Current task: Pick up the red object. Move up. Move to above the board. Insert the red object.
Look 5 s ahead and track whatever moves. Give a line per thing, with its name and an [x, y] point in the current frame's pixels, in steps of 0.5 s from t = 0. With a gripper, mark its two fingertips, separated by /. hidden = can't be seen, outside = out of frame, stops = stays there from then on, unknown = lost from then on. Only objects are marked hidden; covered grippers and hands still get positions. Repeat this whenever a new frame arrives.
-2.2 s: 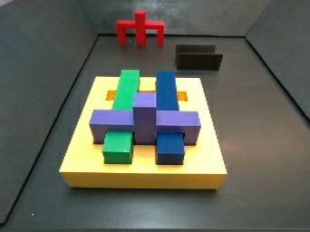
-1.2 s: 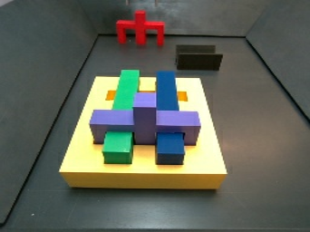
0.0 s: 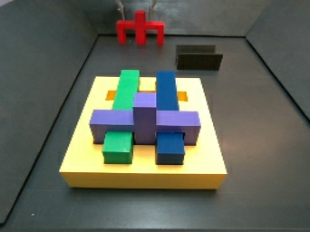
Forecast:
red three-pronged block: [140, 28] [140, 28] [139, 28] [136, 28] [135, 28] [134, 22] [134, 14] hidden hidden hidden hidden
robot gripper: [124, 21]/[150, 21] [123, 21]/[149, 22] [126, 22]/[145, 22] [129, 22]/[141, 22] [129, 22]/[141, 22] [127, 16]/[140, 16] [127, 7]/[140, 7] outside outside outside outside

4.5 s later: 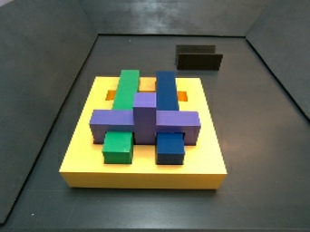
red three-pronged block: hidden hidden hidden [161, 14] [156, 37] [146, 46] [142, 49] [143, 54] [144, 60] [145, 64] [146, 69]
robot gripper: outside outside outside [149, 0]/[177, 0] [143, 23]/[171, 26] [132, 37]/[159, 37] [128, 41]/[154, 40] [130, 46]/[155, 46] [131, 52]/[156, 53] [133, 58]/[157, 58] [135, 63]/[158, 63]

